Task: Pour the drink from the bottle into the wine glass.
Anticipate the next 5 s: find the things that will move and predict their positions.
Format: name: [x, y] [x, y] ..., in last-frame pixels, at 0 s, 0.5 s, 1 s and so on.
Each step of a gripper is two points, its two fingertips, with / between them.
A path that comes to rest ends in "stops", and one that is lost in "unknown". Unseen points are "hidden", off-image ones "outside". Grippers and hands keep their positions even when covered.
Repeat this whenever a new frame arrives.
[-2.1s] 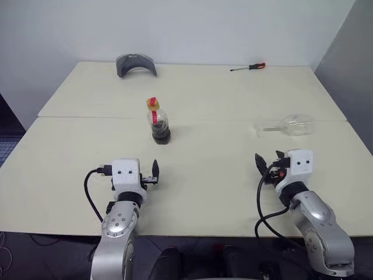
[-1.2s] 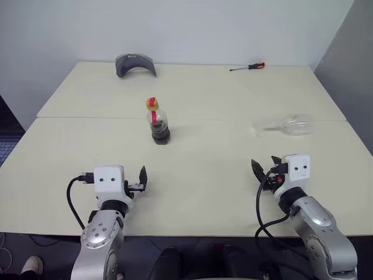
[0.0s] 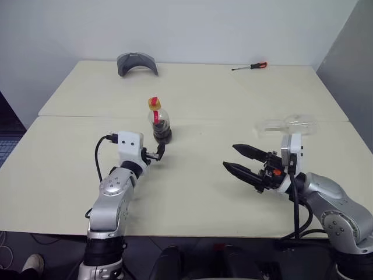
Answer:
plastic drink bottle: [159, 124] [159, 124] [159, 124] [161, 123] [166, 126] [182, 132] [184, 135] [185, 137] [184, 155] [178, 149] [188, 140]
yellow bottle cap with red tape: [153, 104] [153, 104] [153, 104] [157, 104] [161, 105] [180, 107] [183, 109] [184, 110] [178, 127] [174, 122] [184, 112]
left gripper: [135, 136]/[164, 141] [143, 127]/[169, 131] [147, 120]/[172, 124] [150, 118]/[174, 121] [159, 118]/[177, 122] [180, 124]/[195, 132] [184, 126]/[198, 136] [186, 127]/[199, 137] [194, 148]/[202, 160] [185, 142]/[195, 153] [190, 134]/[202, 145]
right gripper: [223, 163]/[233, 146] [221, 156]/[233, 140] [219, 154]/[231, 139] [216, 152]/[228, 137] [211, 144]/[224, 128] [188, 114]/[201, 98] [176, 112]/[188, 98] [176, 111]/[181, 103] [181, 130]/[177, 114] [188, 121]/[191, 97] [165, 111]/[176, 90]

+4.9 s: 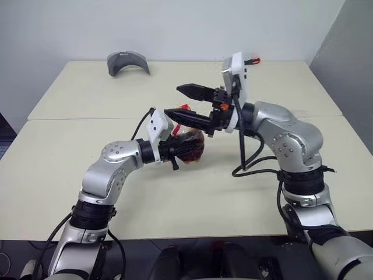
plastic drink bottle: [188, 140] [187, 144] [188, 156] [186, 162] [174, 143] [176, 142] [177, 140] [178, 138] stops
yellow bottle cap with red tape: [185, 111] [182, 116] [182, 127] [180, 130] [168, 116] [171, 115] [172, 113] [173, 111] stops
left gripper: [190, 134]/[202, 144] [191, 137]/[202, 148] [196, 148]/[205, 159] [196, 153]/[205, 167] [178, 136]/[190, 146] [180, 134]/[192, 144] [181, 132]/[193, 142] [182, 129]/[194, 139] stops
right gripper: [164, 111]/[177, 88] [168, 114]/[174, 100] [170, 127]/[168, 115] [171, 140]/[161, 116] [181, 118]/[189, 94] [183, 114]/[193, 92] [189, 116]/[199, 93] [196, 117]/[206, 94] [163, 114]/[174, 92] [180, 113]/[192, 91] [194, 116]/[204, 95]

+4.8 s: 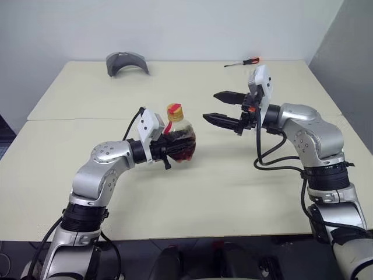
plastic drink bottle: [180, 138] [180, 138] [180, 139] [181, 152] [187, 176] [178, 158] [173, 143] [162, 129] [128, 117] [115, 122] [113, 126]
yellow bottle cap with red tape: [175, 111] [175, 111] [175, 112] [171, 121] [166, 132] [212, 141] [247, 150] [250, 154] [249, 153] hidden hidden
left gripper: [184, 130]/[195, 140] [184, 130]/[196, 140] [185, 131]/[196, 141] [188, 145]/[198, 156] [199, 169]/[207, 184] [186, 151]/[196, 163] [178, 136]/[191, 145] [163, 121]/[178, 130] [124, 109]/[141, 115] [107, 114]/[125, 118] [101, 123]/[124, 127]
right gripper: [203, 116]/[213, 95] [181, 116]/[190, 94] [167, 114]/[174, 97] [165, 123]/[164, 110] [162, 137]/[156, 122] [205, 142]/[206, 133] [239, 147]/[246, 143] [230, 144]/[242, 134] [193, 134]/[209, 113] [169, 138]/[186, 119] [169, 138]/[188, 119]

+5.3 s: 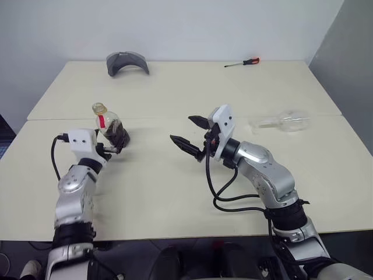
clear wine glass: [288, 125] [288, 125] [285, 123] [283, 121] [282, 121] [276, 116] [232, 99] [184, 105] [189, 122] stops
left gripper: [96, 129]/[125, 135] [122, 158]/[147, 169] [165, 148]/[183, 170] [181, 143]/[194, 170] [182, 141]/[195, 168] [181, 139]/[195, 166] [154, 151]/[174, 170] [115, 163]/[143, 172] [111, 160]/[140, 169] [109, 156]/[138, 164] [93, 148]/[122, 154]
right gripper: [170, 136]/[188, 117] [204, 131]/[224, 118] [251, 125]/[262, 116] [270, 124]/[270, 113] [269, 124]/[268, 112] [263, 121]/[264, 115] [222, 112]/[227, 109] [178, 119]/[187, 118] [188, 137]/[198, 134] [206, 148]/[217, 139] [217, 157]/[225, 142]

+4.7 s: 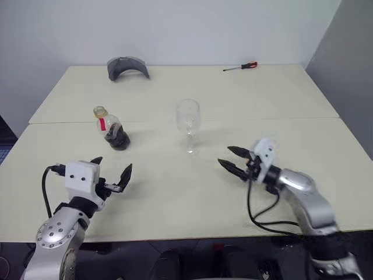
plastic drink bottle: [115, 125] [115, 125] [115, 125] [115, 125] [119, 123] [129, 116] [152, 94] [160, 85] [160, 89] [160, 89] [160, 85]
left gripper: [103, 156]/[132, 163] [86, 142]/[116, 148] [93, 130]/[123, 137] [105, 124]/[134, 128] [112, 118]/[140, 123] [121, 109]/[139, 113] [150, 88]/[164, 96] [162, 80]/[171, 92] [163, 81]/[167, 97] [164, 80]/[164, 97] [165, 76]/[162, 94]
right gripper: [218, 159]/[227, 147] [216, 156]/[224, 138] [213, 158]/[221, 138] [213, 155]/[221, 136] [211, 158]/[224, 130] [210, 149]/[226, 123] [205, 125]/[222, 103] [198, 115]/[215, 95] [193, 114]/[209, 95] stops

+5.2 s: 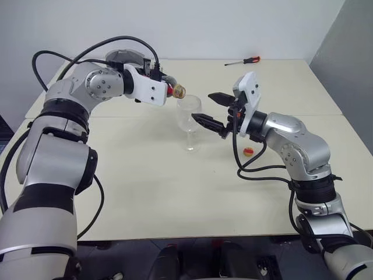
plastic drink bottle: [160, 84] [163, 78] [163, 77] [161, 74] [160, 71] [161, 69] [155, 60] [134, 63] [109, 117] [117, 126] [115, 127]
left gripper: [166, 75]/[161, 92] [167, 69]/[160, 86] [168, 68]/[160, 85] [167, 66]/[158, 81] [167, 64]/[157, 78] [166, 61]/[162, 77] [157, 53]/[164, 69] [129, 58]/[147, 65] [99, 111]/[117, 112] [105, 119]/[129, 121] [104, 142]/[131, 146]
right gripper: [191, 114]/[207, 95] [191, 114]/[207, 94] [191, 114]/[206, 95] [191, 115]/[206, 95] [191, 115]/[206, 96] [190, 115]/[206, 96] [191, 118]/[207, 99] [201, 135]/[217, 113] [211, 156]/[228, 135] [210, 141]/[229, 121] [216, 153]/[235, 135]

